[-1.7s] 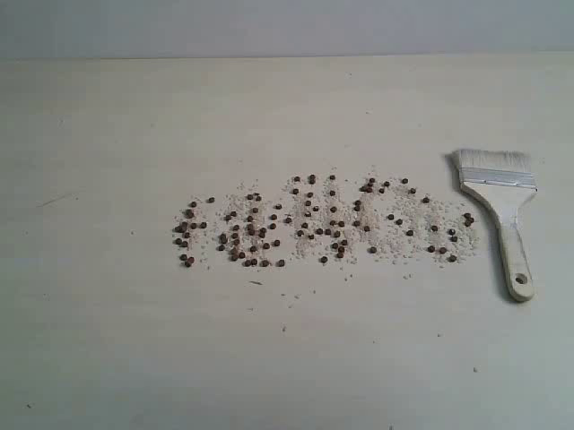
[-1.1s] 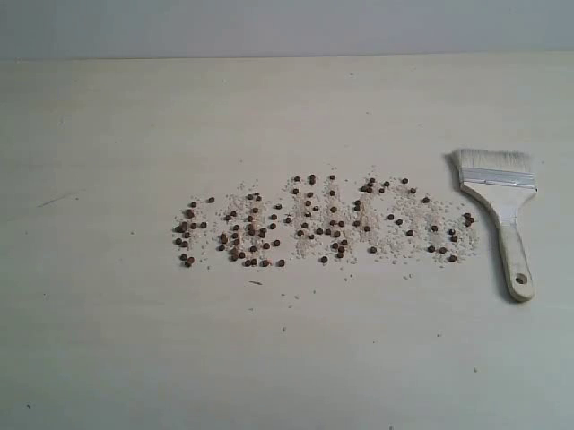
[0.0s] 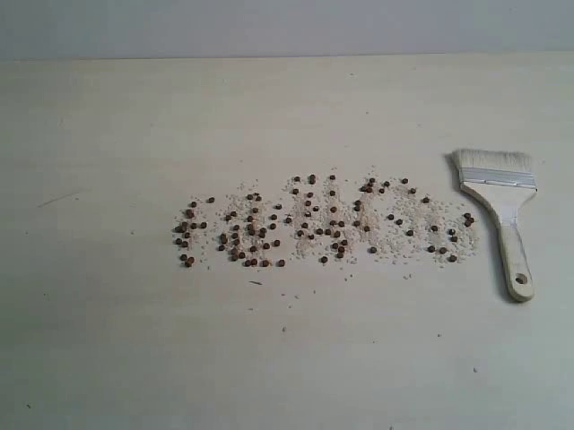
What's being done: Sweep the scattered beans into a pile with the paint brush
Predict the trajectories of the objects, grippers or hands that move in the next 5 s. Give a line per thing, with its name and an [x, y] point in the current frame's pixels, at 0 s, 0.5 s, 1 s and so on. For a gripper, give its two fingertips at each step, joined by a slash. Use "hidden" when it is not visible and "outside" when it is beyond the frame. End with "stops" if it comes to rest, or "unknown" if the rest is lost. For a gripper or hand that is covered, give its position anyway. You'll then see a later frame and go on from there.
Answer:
right gripper: outside outside [500, 219]/[536, 218] [498, 224]/[534, 224] [492, 216]/[528, 218] [490, 213]/[526, 215] [489, 214]/[526, 216] [489, 215]/[526, 216] [483, 213]/[521, 215] stops

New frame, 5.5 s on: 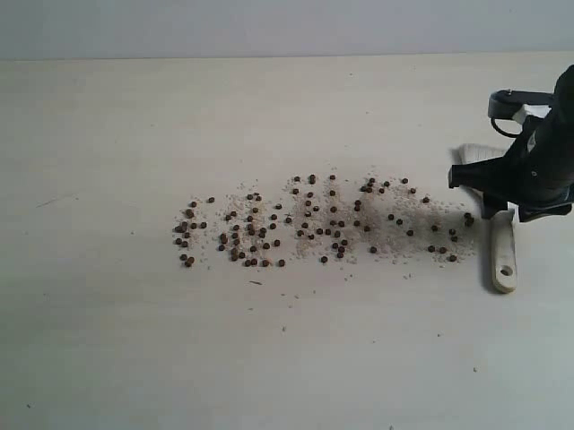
right gripper: [486, 218]/[523, 220] [482, 219]/[517, 222] [495, 222]/[530, 221] [500, 219]/[531, 218] [500, 216]/[527, 215] [498, 214]/[525, 213] [495, 212]/[522, 211] [489, 212]/[526, 209] [484, 215]/[526, 211] [485, 216]/[522, 213] [488, 218]/[523, 214]

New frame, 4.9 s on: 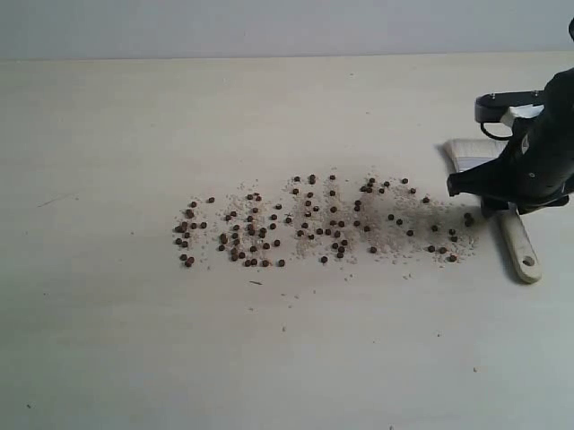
white paint brush: [500, 198] [500, 198] [495, 197] [494, 195] [515, 211] [516, 218] [520, 221] [529, 222] [538, 208] [534, 205] [517, 203]
right gripper: [486, 217]/[521, 213] [494, 222]/[530, 219] [482, 224]/[518, 221] [488, 222]/[515, 219] [512, 237]/[540, 233] [518, 248]/[546, 242] [531, 250]/[555, 242] [552, 247]/[570, 238] [561, 214]/[572, 204] [552, 211]/[569, 201] [531, 216]/[552, 207]

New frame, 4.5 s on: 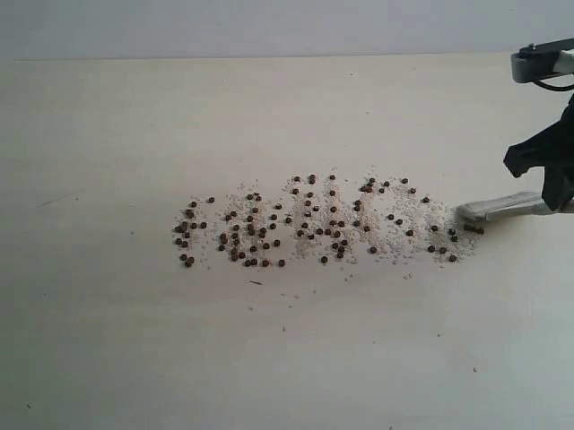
white paint brush: [534, 205] [517, 203] [502, 209] [495, 219] [493, 219] [489, 214] [489, 214] [496, 205] [509, 188] [517, 174] [494, 190]
right gripper: [552, 211]/[569, 201] [531, 216]/[552, 207] [512, 228]/[537, 221] [502, 244]/[527, 238] [495, 243]/[521, 237] [488, 234]/[515, 229] [487, 233]/[515, 228] [495, 225]/[522, 218] [511, 211]/[536, 200] [533, 201]/[555, 190] [516, 221]/[536, 208]

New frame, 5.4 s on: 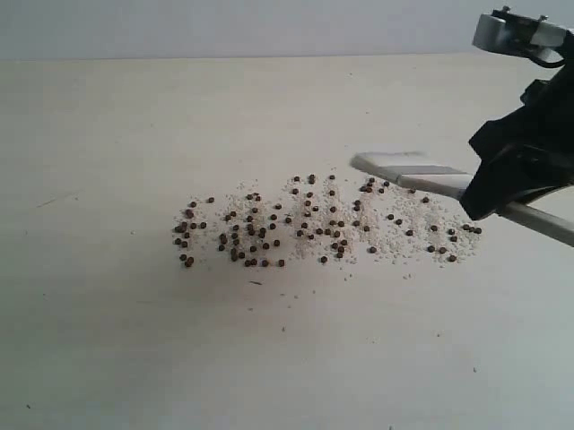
white paint brush: [456, 188] [423, 195] [405, 159] [370, 160] [370, 160] [368, 159] [366, 159] [364, 152] [335, 107] [321, 105] [328, 113]
left gripper: outside [45, 13]/[36, 0] [202, 120]/[205, 39] [273, 175]/[287, 102] [301, 172]/[313, 118] [320, 162]/[326, 136] [320, 158]/[325, 140] [319, 156]/[322, 139] [302, 130]/[298, 119] [294, 145]/[290, 135] [299, 164]/[297, 155]
right gripper: [472, 218]/[493, 204] [433, 222]/[455, 208] [410, 181]/[430, 168] [374, 182]/[394, 168] [373, 181]/[393, 168] [371, 179]/[394, 169] [366, 175]/[395, 168] [379, 87]/[414, 80] outside [569, 16]/[572, 11] [495, 18]/[499, 8]

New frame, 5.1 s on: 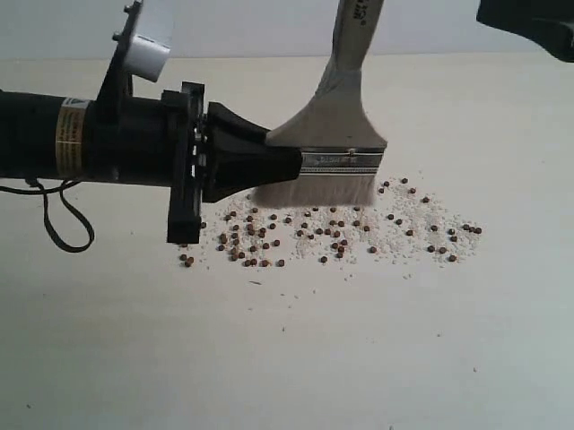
white paint brush: [329, 112] [289, 119] [286, 145] [283, 148] [283, 148] [283, 149] [283, 150] [281, 147] [281, 141] stops
left gripper: [300, 165]/[298, 155] [259, 171]/[257, 161] [253, 199]/[252, 189] [251, 202]/[249, 192] [251, 202]/[249, 192] [251, 204]/[249, 194] [250, 206]/[248, 195] [248, 201]/[247, 191] [248, 196]/[247, 186] [248, 192]/[247, 182] [250, 193]/[248, 176]
right gripper: [478, 18]/[483, 7] [439, 69]/[442, 53] [375, 92]/[382, 71] [345, 117]/[357, 86] [335, 85]/[355, 34] [308, 84]/[326, 38] [275, 88]/[290, 40] [267, 83]/[279, 46] [266, 64]/[277, 30] [269, 49]/[274, 30] [270, 47]/[274, 30]

